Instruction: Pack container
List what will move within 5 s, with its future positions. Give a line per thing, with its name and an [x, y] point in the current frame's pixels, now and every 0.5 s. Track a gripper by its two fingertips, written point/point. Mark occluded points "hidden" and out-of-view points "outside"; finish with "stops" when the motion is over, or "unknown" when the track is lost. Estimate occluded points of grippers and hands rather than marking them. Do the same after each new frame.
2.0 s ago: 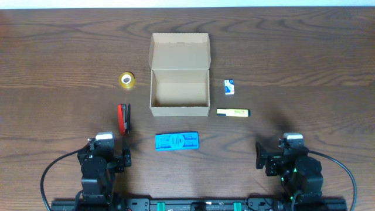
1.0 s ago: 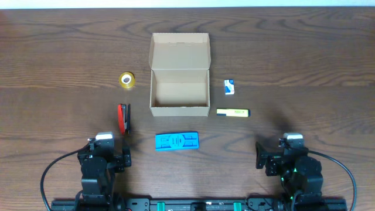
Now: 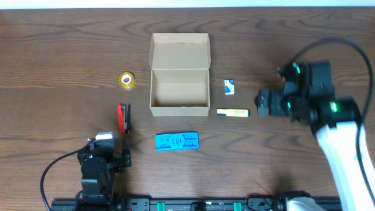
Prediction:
small blue and white box: [229, 87] [229, 87] [229, 87] [229, 87] [231, 87] [232, 87] hidden hidden hidden [182, 94] [182, 94]
robot's right gripper: [257, 101]/[287, 102] [233, 87]/[261, 87] [222, 88]/[247, 87] [220, 87]/[243, 85] [227, 86]/[235, 86] [230, 85]/[235, 85] [208, 68]/[214, 66] [183, 90]/[187, 86] [178, 94]/[191, 83] [181, 89]/[203, 70] [226, 107]/[245, 84]

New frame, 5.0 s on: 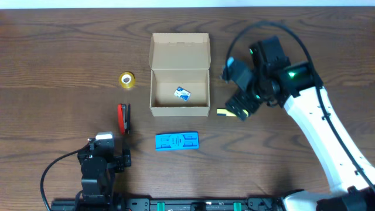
yellow highlighter: [233, 113] [233, 113] [233, 113] [233, 112] [229, 104] [208, 95] [187, 87] [189, 103] [189, 103] hidden hidden
robot's right gripper: [226, 107]/[245, 84] [230, 121]/[246, 99] [230, 123]/[242, 104] [235, 118]/[238, 114] [235, 103]/[238, 101] [202, 80]/[205, 75] [190, 91]/[192, 87] [187, 96]/[194, 82] [192, 122]/[196, 100] [189, 155]/[187, 132] [186, 155]/[184, 132]

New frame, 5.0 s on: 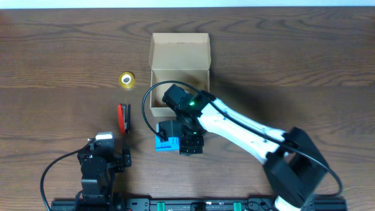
blue plastic case: [177, 141] [177, 142] [174, 141] [165, 125] [160, 93] [183, 76] [183, 93] stops
robot's right gripper: [186, 155]/[184, 132] [185, 157]/[183, 135] [183, 151]/[183, 140] [169, 133]/[169, 120] [167, 102]/[168, 88] [188, 83]/[193, 71] [187, 101]/[192, 87] [181, 98]/[189, 75] [204, 97]/[222, 68] [235, 146]/[261, 123] [245, 156]/[273, 138]

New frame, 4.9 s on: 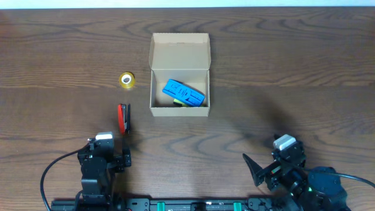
red and black stapler: [124, 118] [124, 118] [124, 118] [124, 118] [124, 118] [124, 118] [124, 118] [121, 81] hidden [169, 91] hidden
robot's left gripper: [93, 143]/[122, 140] [93, 143]/[122, 141] [89, 130]/[121, 128] [110, 117]/[137, 118] [115, 123]/[140, 121] [112, 123]/[136, 118] [121, 120]/[127, 118] [116, 87]/[122, 86] [155, 70]/[162, 72] [170, 88]/[177, 93] [168, 88]/[180, 97]
robot's right gripper: [245, 155]/[273, 137] [247, 165]/[274, 148] stops

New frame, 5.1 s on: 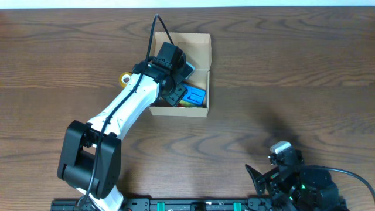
yellow tape roll: [127, 80] hidden [127, 80] [127, 80] [127, 80] [127, 79] [127, 79] [135, 59] [154, 69] [177, 87] [181, 90]
robot's left gripper: [168, 88]/[180, 97] [155, 72]/[171, 78] [104, 77]/[127, 65] [110, 92]/[125, 71] [117, 101]/[126, 78] [120, 101]/[127, 78] [124, 87]/[124, 85] [122, 60]/[123, 59] [159, 76]/[160, 76] [169, 90]/[171, 89] [159, 88]/[182, 82]

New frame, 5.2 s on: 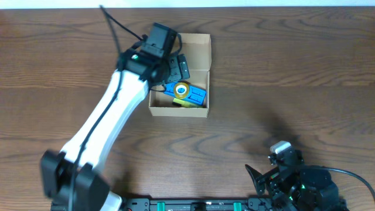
robot's left gripper: [156, 79]/[183, 71] [145, 80]/[175, 71] [141, 91]/[171, 82] [124, 89]/[151, 74] [113, 79]/[125, 72] [104, 61]/[104, 61] [122, 58]/[122, 58] [146, 57]/[146, 56] [155, 57]/[155, 57] [158, 49]/[158, 49] [159, 40]/[159, 40]
robot's right gripper: [247, 166]/[274, 150] [247, 166]/[274, 150] [248, 158]/[276, 142] [245, 127]/[276, 114] [232, 58]/[248, 51] [243, 46]/[243, 46] [226, 57]/[226, 57] [220, 60]/[220, 60] [208, 60]/[208, 60] [203, 50]/[203, 50] [207, 48]/[207, 48]

